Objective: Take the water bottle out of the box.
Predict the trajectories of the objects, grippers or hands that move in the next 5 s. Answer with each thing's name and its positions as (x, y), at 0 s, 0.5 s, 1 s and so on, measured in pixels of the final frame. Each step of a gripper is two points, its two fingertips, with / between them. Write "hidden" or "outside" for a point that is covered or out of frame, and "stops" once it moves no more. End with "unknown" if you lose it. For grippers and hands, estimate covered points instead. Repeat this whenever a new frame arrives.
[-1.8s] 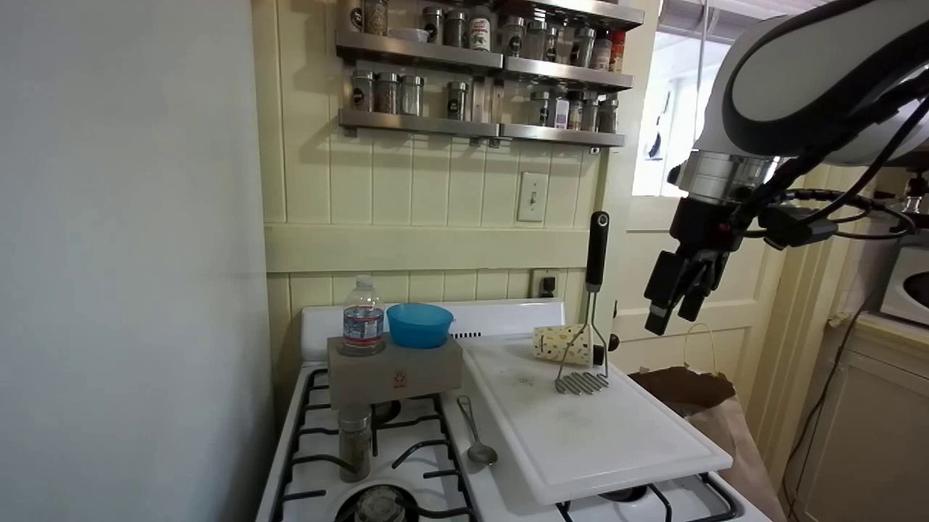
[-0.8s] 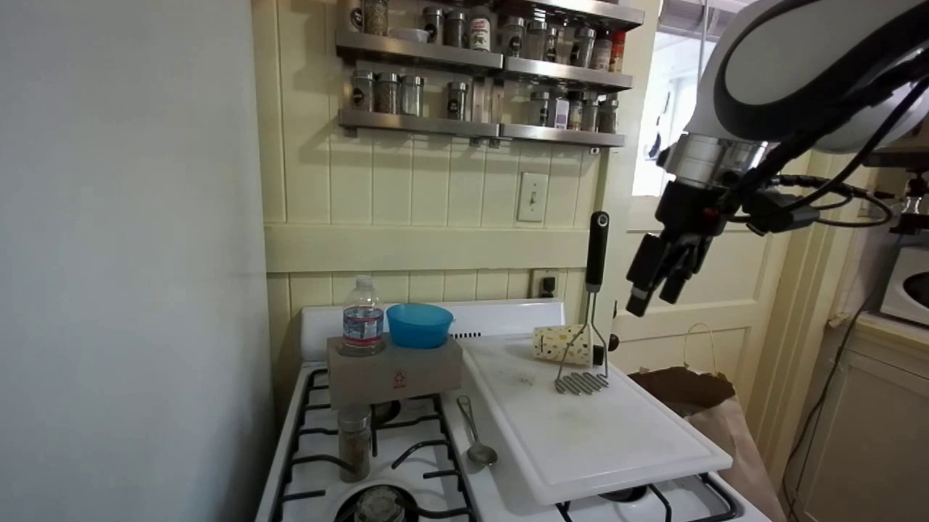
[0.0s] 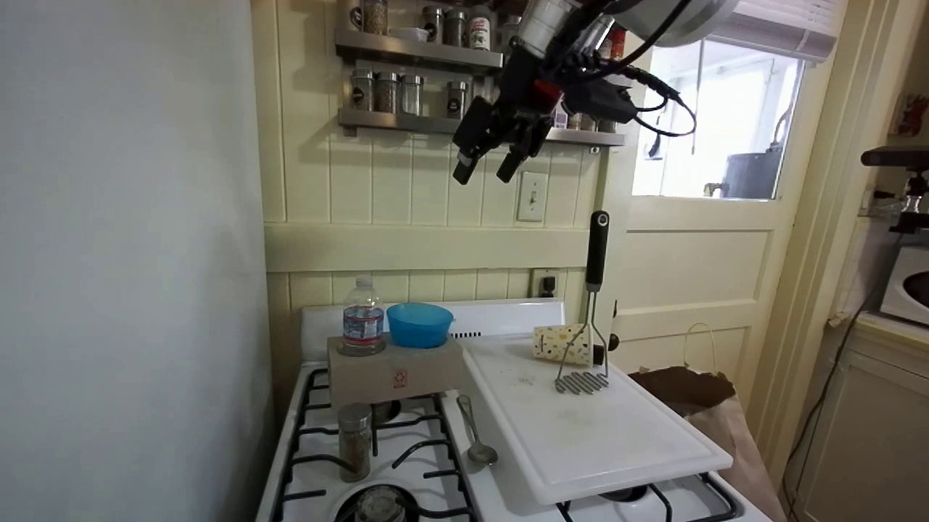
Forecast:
gripper: (501, 180)/(462, 182) (486, 182)/(447, 184) (432, 217)/(394, 223) (415, 226)/(376, 233) (400, 267)/(361, 275) (376, 273)/(335, 280) (382, 277)/(342, 283) (375, 282)/(349, 286) (371, 281)/(353, 284) (371, 279)/(357, 281) (369, 260)/(355, 263)

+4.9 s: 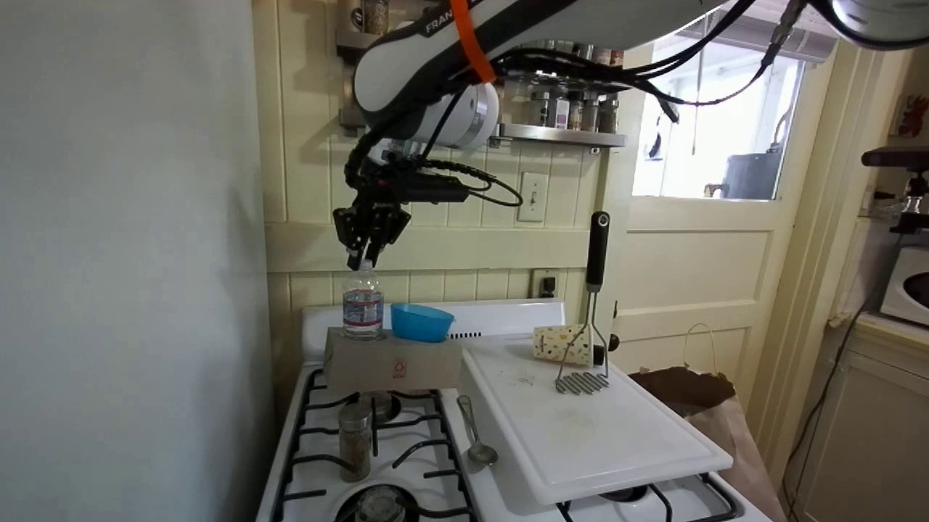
clear plastic water bottle: (363, 320) (372, 329) (376, 340) (376, 336) (374, 323) (369, 306) (360, 293) (361, 285) (377, 282) (432, 295) (503, 306)
gripper: (368, 265)/(354, 268) (374, 269)/(360, 272) (377, 286)/(363, 290) (377, 281)/(362, 285) (376, 265)/(361, 268) (374, 250)/(359, 252) (366, 236)/(351, 238) (366, 229)/(351, 232) (380, 218)/(364, 221) (441, 229)/(425, 231) (526, 242)/(510, 242)

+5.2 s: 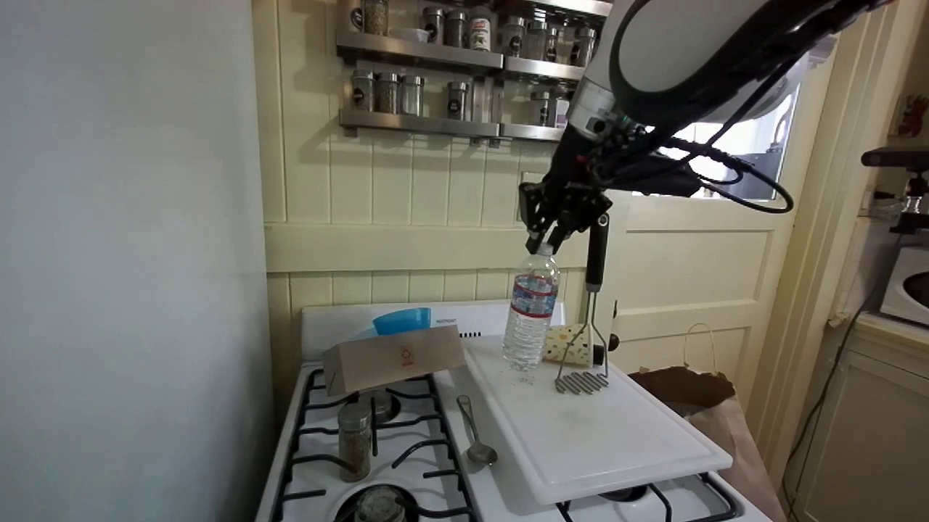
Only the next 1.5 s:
clear plastic water bottle: (531, 310) (552, 334) (551, 351) (550, 358)
gripper: (548, 251)/(531, 251) (566, 273)/(549, 274) (564, 290)/(546, 291) (566, 294)/(538, 296)

